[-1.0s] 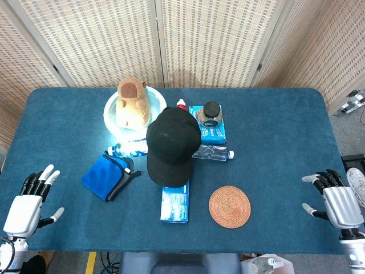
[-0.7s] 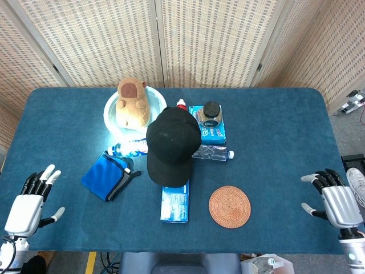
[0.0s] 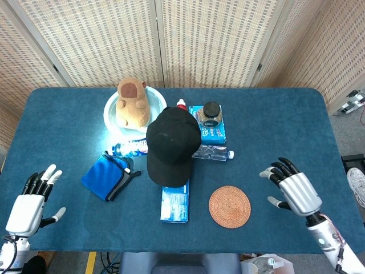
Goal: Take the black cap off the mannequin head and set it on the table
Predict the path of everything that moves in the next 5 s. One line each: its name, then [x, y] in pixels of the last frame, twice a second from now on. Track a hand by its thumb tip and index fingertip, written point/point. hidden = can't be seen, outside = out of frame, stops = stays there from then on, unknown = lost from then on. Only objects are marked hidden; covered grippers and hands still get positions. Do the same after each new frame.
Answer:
black baseball cap: [173, 146] [173, 146] [173, 146] [173, 146] [169, 144] [169, 145] [170, 145] [171, 143] [172, 140] [174, 139] [171, 133]
right robot hand: [269, 198]/[260, 175] [232, 196]/[215, 175] [209, 194]/[188, 174] [193, 190]/[173, 172] [180, 186]/[162, 170] [173, 183]/[156, 170] [170, 181]/[153, 171] [166, 179]/[151, 172] [166, 176]/[159, 171] [169, 170]/[163, 166] [170, 154]/[163, 149]

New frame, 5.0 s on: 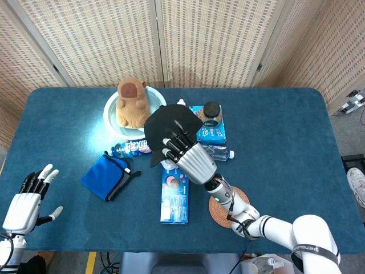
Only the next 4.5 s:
black baseball cap: [172, 134] [166, 124] [167, 103] [194, 86] [249, 92] [256, 119] [253, 132] [246, 139] [249, 145] [252, 148]
left robot hand: [62, 207]/[58, 170] [62, 207]/[58, 171] [61, 207]/[56, 170] [62, 207]/[58, 170] [66, 207]/[63, 171] stops
right robot hand: [169, 156]/[163, 150] [172, 134]/[166, 127] [178, 116]/[172, 109] [209, 107]/[205, 98] [258, 115]/[256, 105] [266, 134]/[264, 125] [263, 143]/[262, 134] [260, 161]/[258, 146] [267, 176]/[262, 141] [282, 186]/[278, 148]

